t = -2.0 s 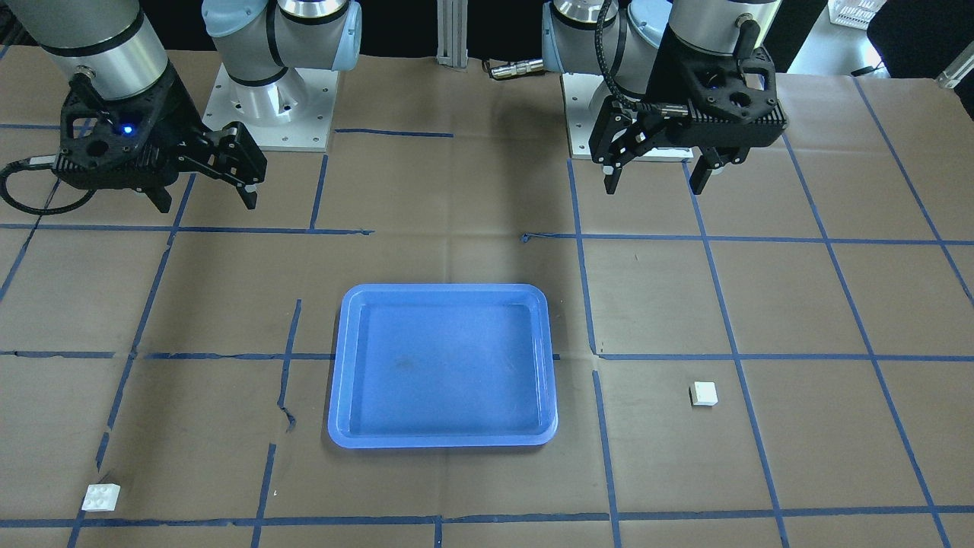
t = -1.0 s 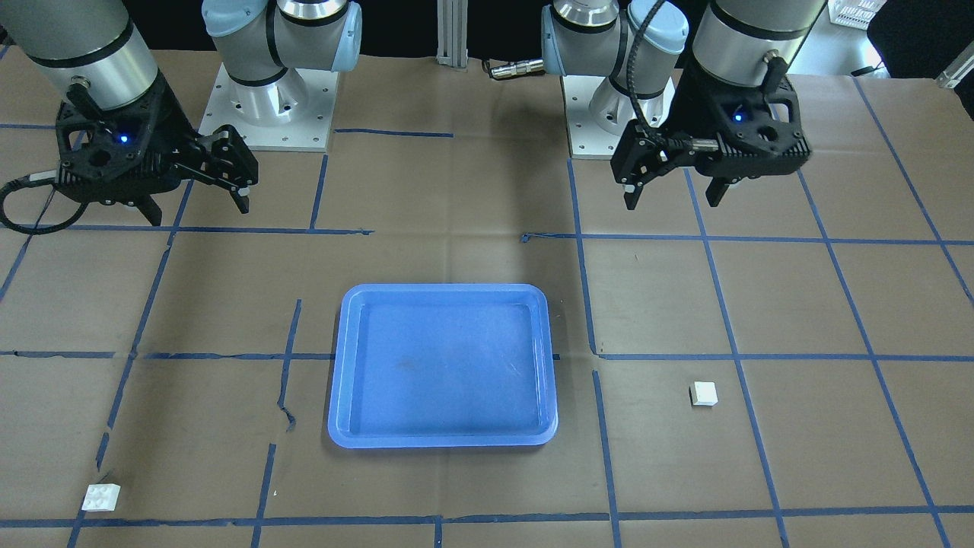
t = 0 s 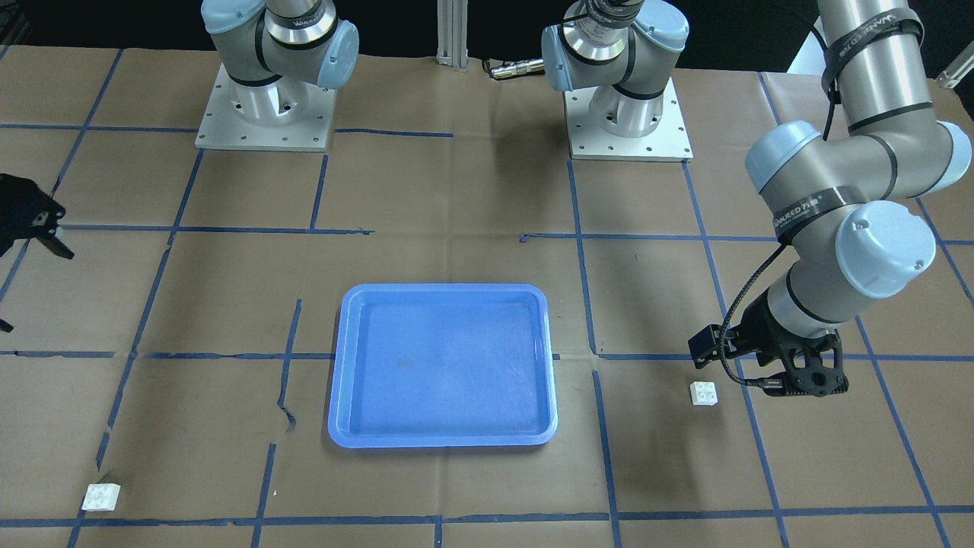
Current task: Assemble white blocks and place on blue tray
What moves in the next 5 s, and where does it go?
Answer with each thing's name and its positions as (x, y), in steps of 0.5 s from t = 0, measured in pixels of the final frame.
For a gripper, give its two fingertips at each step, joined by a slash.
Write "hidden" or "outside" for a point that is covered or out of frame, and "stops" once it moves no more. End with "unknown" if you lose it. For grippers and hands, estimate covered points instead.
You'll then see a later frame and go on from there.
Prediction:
white block: (703, 393) (703, 395) (703, 397) hidden hidden hidden (499, 374) (472, 364) (466, 362) (462, 357) (461, 350)
robot's left gripper: (755, 362)/(697, 364) (737, 404)/(682, 394) (727, 403)/(677, 393) (717, 400)/(681, 393) (707, 405)/(686, 398) (621, 415)/(606, 397) (497, 387)/(493, 366) (465, 365)/(464, 345) (460, 362)/(459, 342) (457, 369)/(455, 328) (472, 335)/(467, 280)
robot's right gripper: (62, 262)/(5, 328) outside outside (24, 477)/outside (68, 489)/outside (89, 477)/(65, 546) (97, 465)/(77, 534) (105, 463)/(88, 525) (112, 473)/(103, 506) (105, 481)/(98, 507) (90, 475)/(81, 502)

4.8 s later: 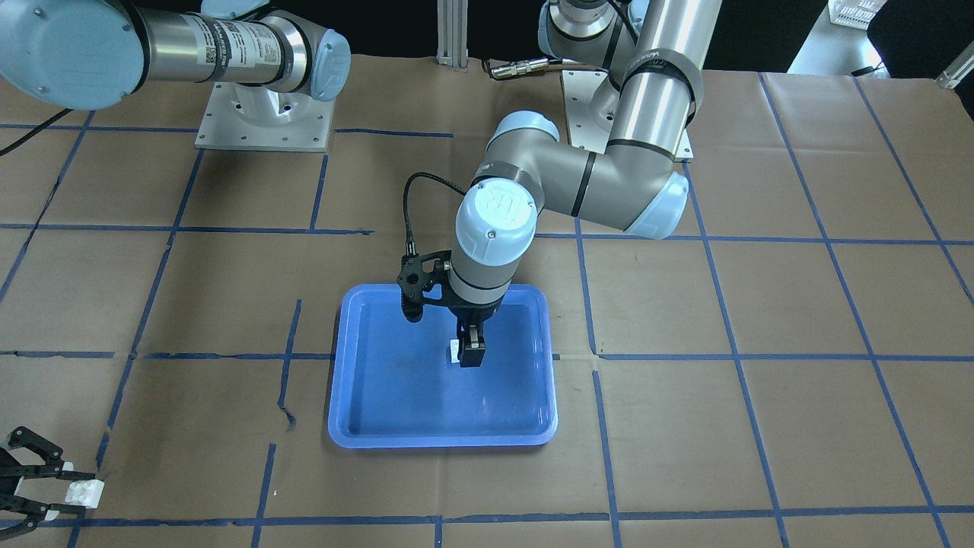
white block: (84, 493) (164, 453) (243, 413) (347, 385) (393, 370) (410, 362) (427, 353) (435, 351) (440, 351) stops
robot's left gripper: (463, 355)/(460, 301) (510, 284)/(500, 224) (559, 224)/(538, 166) (607, 216)/(547, 181) (673, 203)/(595, 194) (686, 179)/(610, 175) (683, 165)/(609, 163) stops
robot's right gripper: (93, 480)/(84, 507) (126, 442)/(119, 469) (245, 399)/(242, 426) (351, 370)/(350, 393) (422, 355)/(418, 376) (429, 342)/(425, 362) (436, 339)/(433, 359) (440, 339)/(436, 359) (445, 341)/(441, 360) stops

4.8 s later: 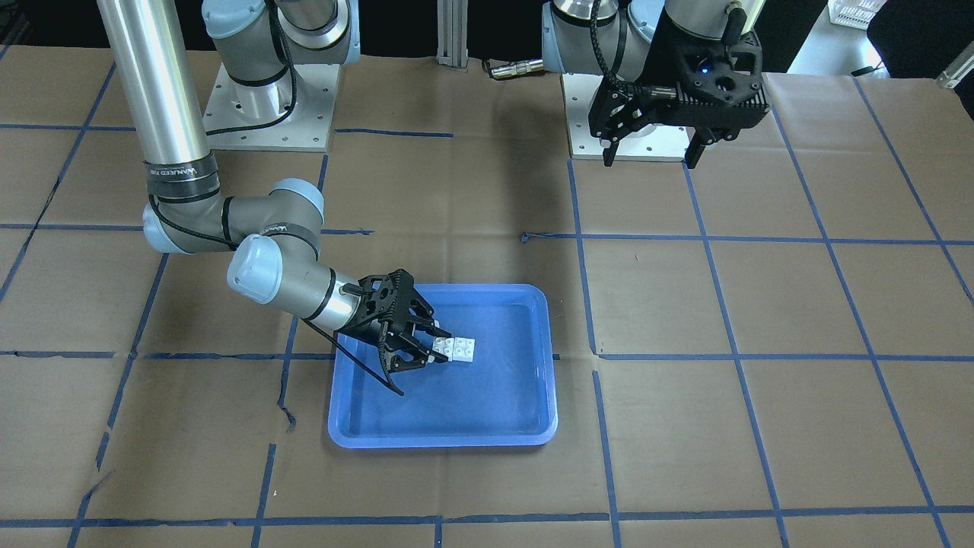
robot's left gripper: (684, 165)/(609, 163) (684, 165)/(609, 163) (684, 165)/(609, 163) (684, 165)/(609, 163) (684, 166)/(609, 163) (684, 166)/(610, 164) (684, 166)/(610, 164) (685, 166)/(610, 164) (694, 171)/(619, 169) (704, 176)/(630, 176) (708, 177)/(634, 178)
robot's right gripper: (448, 339)/(445, 358) (448, 337)/(445, 357) (448, 337)/(445, 356) (448, 336)/(445, 356) (448, 335)/(445, 358) (448, 332)/(443, 361) (439, 338)/(422, 391) (399, 343)/(367, 397) (326, 320)/(263, 356) (255, 259)/(174, 261) (255, 216)/(176, 209)

